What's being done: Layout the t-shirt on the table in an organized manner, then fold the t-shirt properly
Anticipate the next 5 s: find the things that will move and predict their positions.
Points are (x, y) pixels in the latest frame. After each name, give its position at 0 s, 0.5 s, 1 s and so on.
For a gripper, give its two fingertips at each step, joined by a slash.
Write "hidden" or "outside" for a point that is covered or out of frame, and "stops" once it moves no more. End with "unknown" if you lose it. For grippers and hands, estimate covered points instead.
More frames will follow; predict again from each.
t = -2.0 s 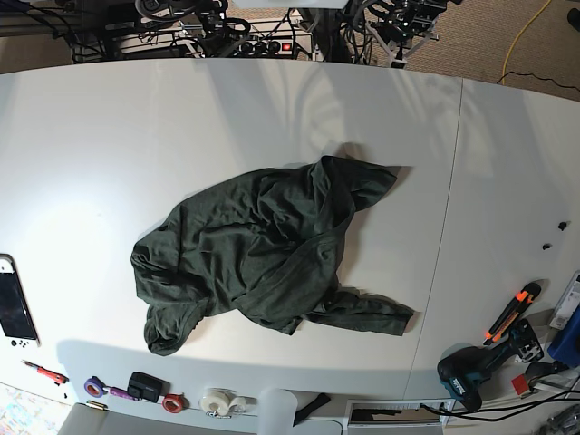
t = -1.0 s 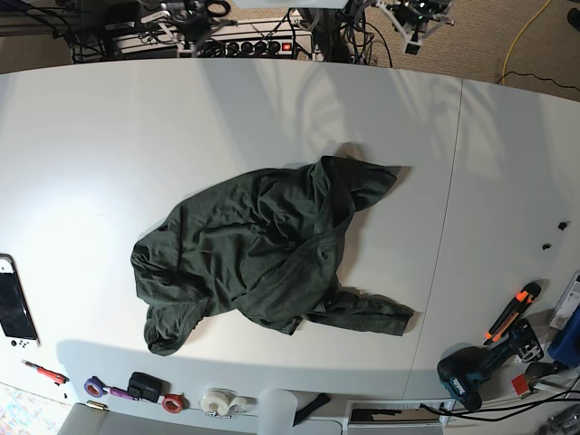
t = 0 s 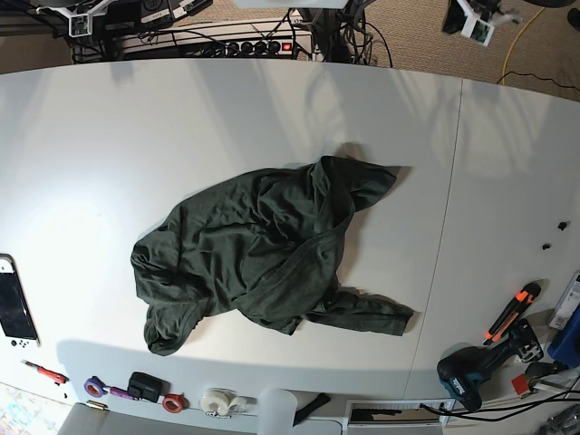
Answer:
dark green t-shirt: (257, 248) (257, 248) (257, 248) (257, 248) (257, 248) (257, 248) (258, 248) (248, 246) (226, 241) (218, 240) (215, 242)
robot's left gripper: (449, 34)/(449, 34) (426, 93)/(425, 92) (442, 192)/(441, 192) (410, 239)/(410, 239) (362, 262)/(359, 260) (381, 276)/(361, 267) (381, 272)/(361, 263) (381, 265)/(361, 255) (371, 254)/(353, 244) (333, 241)/(315, 225) (305, 243)/(283, 222)
robot's right gripper: (93, 31)/(92, 31) (91, 96)/(90, 96) (88, 162)/(87, 162) (91, 214)/(90, 214) (135, 240)/(119, 237) (191, 310)/(165, 317) (161, 287)/(158, 288) (87, 279)/(86, 279) (62, 212)/(61, 211) (64, 204)/(62, 204) (65, 204)/(63, 204)

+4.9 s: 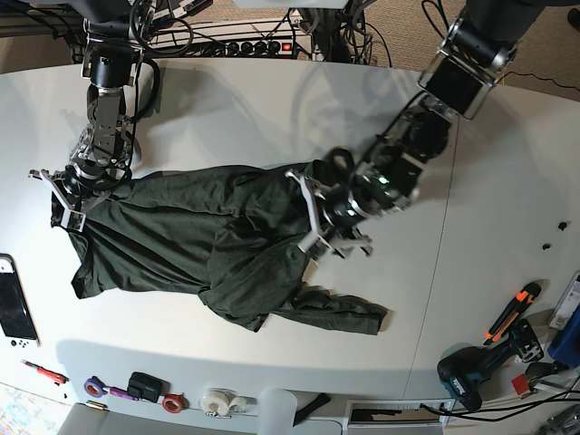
dark green t-shirt: (216, 241) (214, 246) (217, 247) (221, 247) (227, 256) (231, 258) (231, 256) (234, 241) (235, 194) (244, 173) (245, 181)
robot's left gripper: (308, 253)/(285, 232) (315, 258)/(297, 244) (323, 265)/(304, 254) (326, 260)/(323, 259) (377, 284)/(375, 283) (390, 295)/(388, 294) (326, 279)/(324, 277) (366, 278)/(365, 277) (372, 197)/(371, 194) (388, 207)/(387, 204) (357, 258)/(355, 255)
robot's right gripper: (65, 204)/(63, 204) (65, 204)/(64, 204) (65, 204)/(64, 204) (65, 204)/(64, 204) (64, 204)/(63, 204) (66, 206)/(64, 206) (73, 237)/(72, 237) (65, 203)/(63, 203) (33, 177)/(31, 177) (26, 180)/(24, 180) (30, 194)/(28, 195)

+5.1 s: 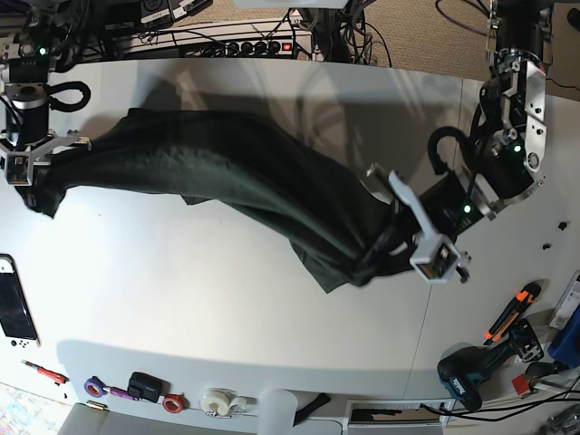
dark green t-shirt: (245, 183) (258, 233) (263, 265) (260, 256) (261, 256) (261, 254) (262, 245) (253, 227) (237, 204) stops
robot's left gripper: (364, 278)/(361, 275) (423, 350)/(421, 349) (414, 374)/(411, 374) (395, 328)/(372, 321) (304, 264)/(287, 244) (288, 238)/(286, 236) (296, 214)/(295, 212) (339, 82)/(339, 80) (355, 93)/(355, 91) (355, 140)/(340, 108) (333, 200)/(309, 172)
robot's right gripper: (34, 195)/(32, 195) (71, 241)/(70, 241) (53, 278)/(51, 278) (53, 274)/(51, 274) (64, 254)/(63, 254) (69, 253)/(67, 253) (69, 253)/(67, 253) (67, 252)/(65, 252) (25, 254)/(23, 253) (48, 261)/(28, 255) (26, 248)/(13, 237)

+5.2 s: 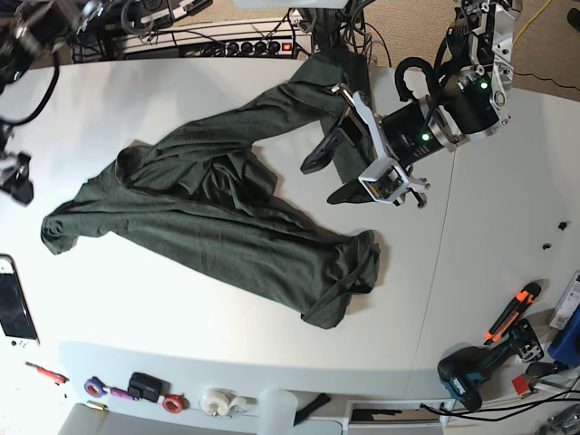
dark green t-shirt: (237, 200) (237, 200) (237, 200) (237, 200) (237, 200) (236, 200) (232, 198) (232, 199) (231, 199) (223, 205) (216, 239)
robot's left gripper: (334, 201)/(309, 173) (333, 199)/(310, 171) (367, 240)/(345, 222) (378, 258)/(355, 243) (371, 257)/(349, 241) (371, 257)/(349, 241) (362, 257)/(343, 238) (321, 255)/(308, 229) (340, 253)/(339, 252) (323, 292)/(322, 290) (322, 394)/(321, 393)
robot's right gripper: (34, 200)/(21, 192) (79, 127)/(64, 120) (123, 148)/(103, 144) (119, 157)/(97, 152) (140, 171)/(117, 171) (121, 175)/(97, 173) (106, 173)/(105, 173) (101, 183)/(99, 182) (95, 184)/(94, 184) (69, 204)/(68, 204) (55, 267)/(54, 267)

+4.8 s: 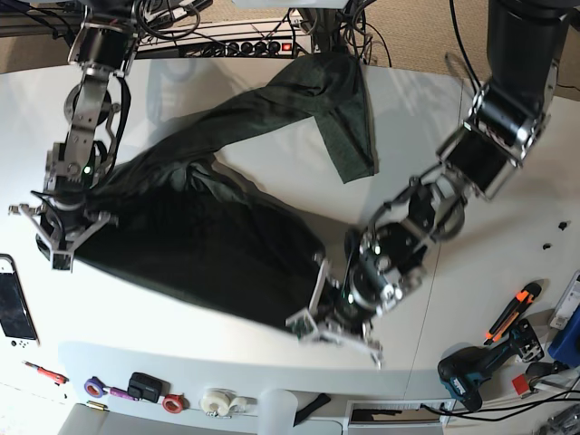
dark green t-shirt: (216, 210) (216, 281) (236, 257) (256, 234) (255, 232) stops
robot's left gripper: (323, 344)/(322, 343) outside outside (406, 252)/(405, 251) (420, 224)/(403, 205) (422, 273)/(401, 252) (415, 252)/(394, 232) (351, 180)/(336, 156) (342, 152)/(328, 129) (343, 131)/(329, 108) (337, 126)/(323, 103)
robot's right gripper: (62, 239)/(61, 239) (47, 303)/(46, 302) (48, 267)/(46, 267) (92, 147)/(91, 148) (117, 134)/(91, 139) (101, 189)/(74, 191) (131, 124)/(105, 130) (117, 175)/(90, 175) (93, 209)/(73, 201) (101, 228)/(84, 218) (101, 230)/(85, 221)

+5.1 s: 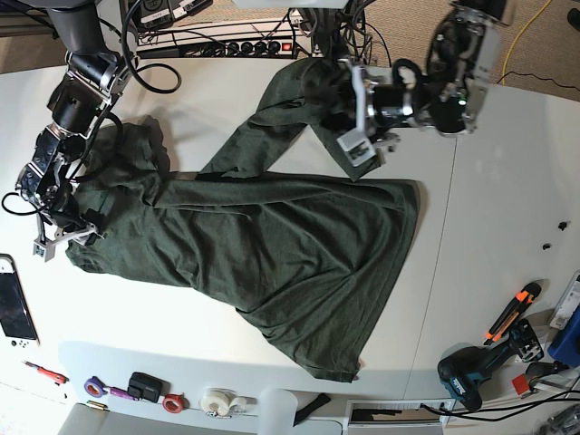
dark green t-shirt: (255, 228) (255, 227) (257, 222) (262, 219) (264, 217) (264, 216) (264, 216) (264, 215) (266, 213) stops
robot's left gripper: (323, 128)/(307, 104) (293, 113)/(279, 93) (307, 73)/(307, 71) (378, 112)/(377, 109) (383, 111)/(382, 108) (380, 104)/(379, 102) (380, 104)/(379, 102) (374, 105)/(373, 102) (382, 119)/(369, 92) (392, 144)/(371, 110) (392, 149)/(371, 115)
robot's right gripper: (101, 230)/(85, 221) (102, 230)/(85, 221) (101, 232)/(84, 222) (77, 221)/(60, 210) (75, 220)/(59, 209) (66, 274)/(47, 267) (189, 275)/(171, 277) (303, 233)/(284, 248) (269, 249)/(246, 263) (165, 258)/(141, 260) (82, 161)/(64, 155)

